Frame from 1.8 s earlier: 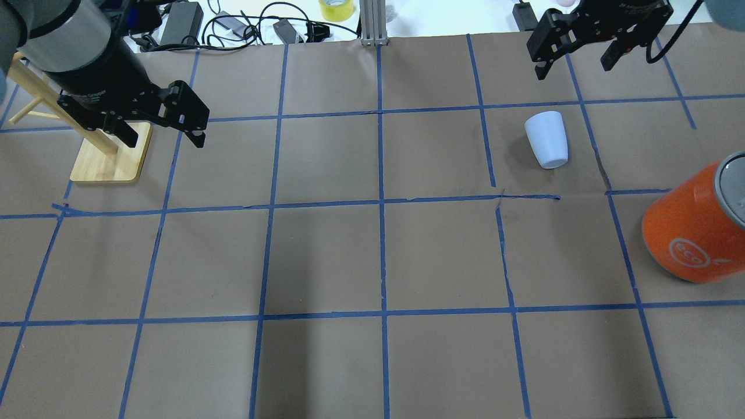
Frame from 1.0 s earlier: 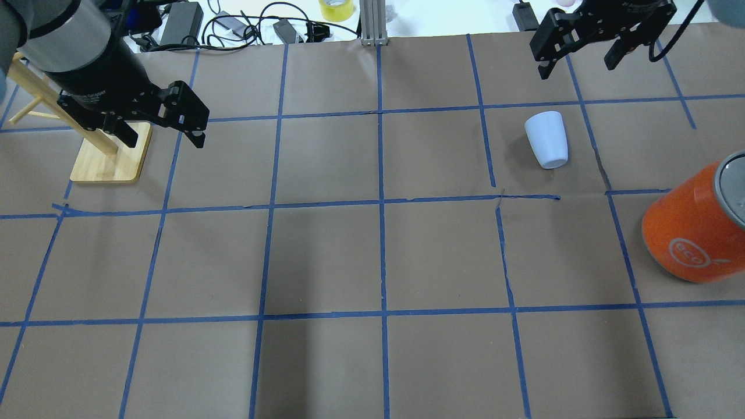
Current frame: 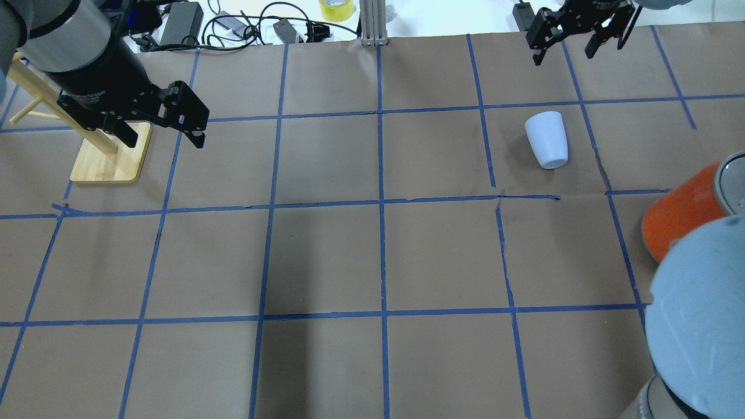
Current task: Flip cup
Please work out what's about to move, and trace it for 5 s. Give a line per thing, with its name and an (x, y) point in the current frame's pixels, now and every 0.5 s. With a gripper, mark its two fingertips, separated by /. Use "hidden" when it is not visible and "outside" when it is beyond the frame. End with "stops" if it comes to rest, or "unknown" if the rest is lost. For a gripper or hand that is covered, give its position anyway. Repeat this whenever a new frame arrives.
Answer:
pale blue cup: (547, 140) (547, 140) (547, 140) (548, 139) (549, 139) (547, 130) (518, 118) (445, 122) (390, 143) (372, 161) (364, 177)
robot's left gripper: (138, 143)/(200, 142) (138, 144)/(200, 143) (140, 146)/(201, 145) (140, 146)/(201, 146) (140, 146)/(201, 145) (139, 146)/(201, 145) (139, 146)/(201, 145) (137, 145)/(198, 146) (133, 143)/(195, 145) (133, 148)/(194, 150) (133, 157)/(194, 159)
robot's right gripper: (540, 61)/(588, 54) (535, 108)/(576, 100) (531, 132)/(568, 124) (531, 132)/(568, 123) (530, 132)/(564, 125) (533, 121)/(565, 113) (498, 112)/(525, 93) (416, 127)/(432, 98) (366, 156)/(371, 122) (360, 172)/(358, 139) (353, 190)/(349, 158)

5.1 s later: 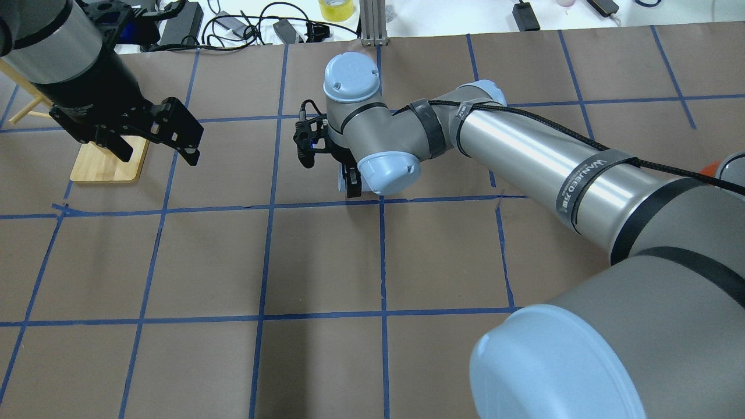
robot's left gripper: (133, 157)/(194, 159) (139, 160)/(200, 161) (137, 161)/(198, 162) (129, 155)/(190, 158) (142, 160)/(200, 158) (219, 164)/(261, 151) (263, 169)/(299, 158) (287, 175)/(320, 162) (299, 174)/(329, 161) (313, 175)/(343, 160) (323, 179)/(353, 162)
robot's right gripper: (353, 191)/(348, 159) (351, 196)/(348, 163) (349, 197)/(348, 160) (352, 180)/(351, 140) (407, 151)/(414, 105) (476, 144)/(506, 103) (506, 135)/(560, 108) (517, 107)/(580, 95) (512, 96)/(577, 90) (518, 85)/(583, 79) (514, 86)/(578, 81)

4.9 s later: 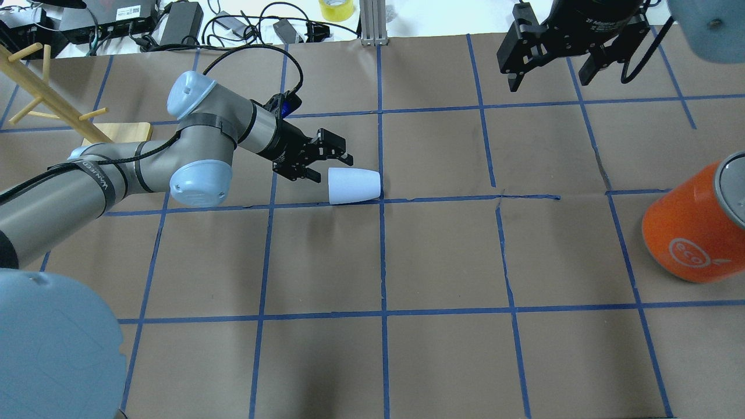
pale blue cup: (354, 185) (354, 185) (360, 183) (362, 179) (345, 148) (295, 147) (248, 149) (224, 145) (223, 142) stops
robot's left gripper: (322, 178)/(352, 162) (329, 183)/(357, 166) (351, 180)/(370, 166) (366, 167)/(368, 166) (352, 133)/(354, 131) (299, 136)/(301, 135) (251, 151)/(254, 151) (239, 142)/(241, 142) (233, 134)/(235, 135) (224, 136)/(238, 138) (177, 116)/(220, 120)

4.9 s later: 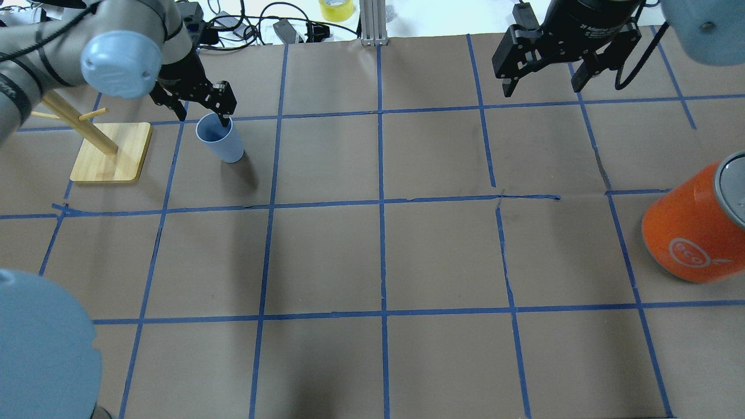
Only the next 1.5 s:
robot's left gripper: (188, 121)/(224, 125) (130, 103)/(187, 109) (137, 141)/(196, 146) (143, 135)/(201, 139)

